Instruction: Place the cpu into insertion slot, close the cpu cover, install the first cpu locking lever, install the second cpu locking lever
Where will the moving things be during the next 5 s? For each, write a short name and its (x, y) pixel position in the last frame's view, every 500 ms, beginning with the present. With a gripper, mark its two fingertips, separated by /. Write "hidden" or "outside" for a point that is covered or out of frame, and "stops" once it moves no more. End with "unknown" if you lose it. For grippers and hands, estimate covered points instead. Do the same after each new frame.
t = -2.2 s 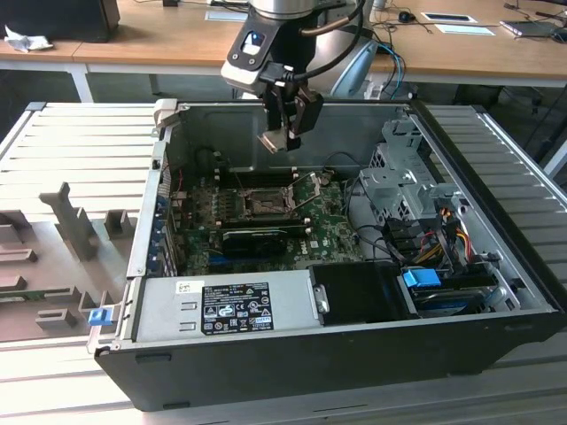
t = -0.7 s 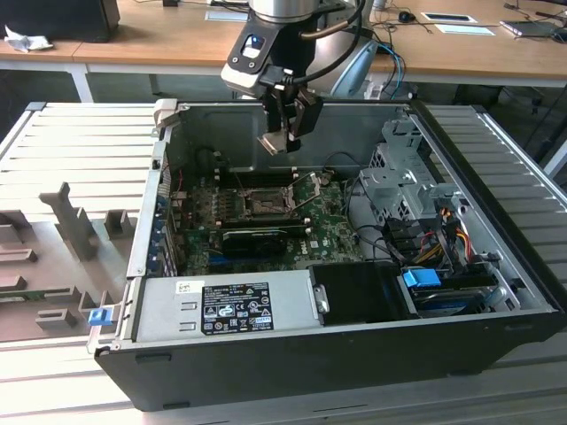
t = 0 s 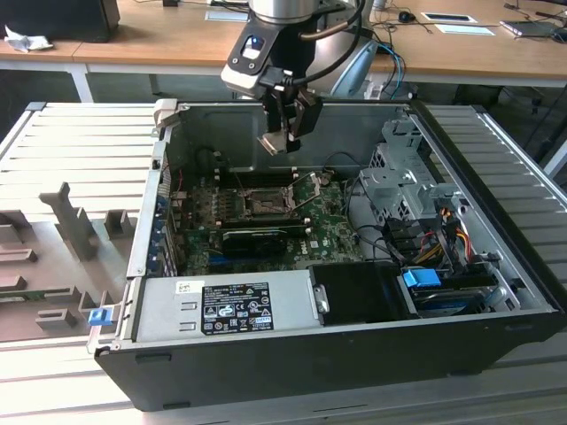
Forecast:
silver CPU chip: (279, 143) (279, 143) (279, 144) (278, 144) (278, 145) (278, 147) (277, 151) (277, 154) (277, 157) (277, 160) (276, 163)
gripper: (292, 158)/(276, 141) (292, 159)/(276, 142) (291, 159)/(276, 142) (291, 160)/(276, 143) (291, 161)/(276, 143) (291, 162)/(276, 144) (289, 167)/(277, 149) (288, 172)/(276, 154) (288, 174)/(276, 156) (287, 178)/(277, 160) (286, 182)/(279, 163)

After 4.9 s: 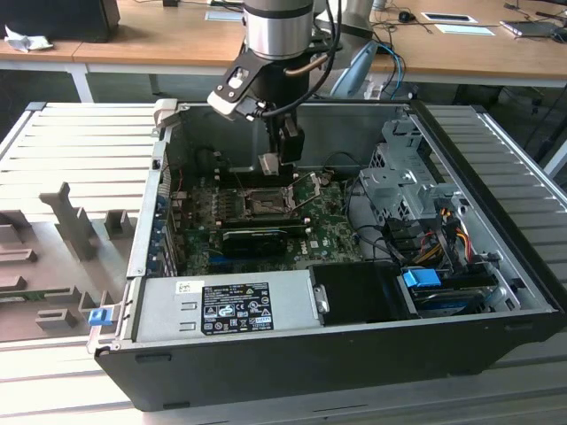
silver CPU chip: (276, 163) (276, 165) (275, 166) (275, 167) (273, 173) (271, 178) (270, 183) (269, 187) (268, 192) (268, 197) (267, 198)
gripper: (286, 182)/(279, 163) (285, 184)/(279, 164) (284, 185)/(279, 166) (283, 186)/(278, 167) (279, 191)/(275, 171) (278, 198)/(274, 178) (277, 205)/(273, 186) (277, 209)/(273, 190) (275, 214)/(271, 195) stops

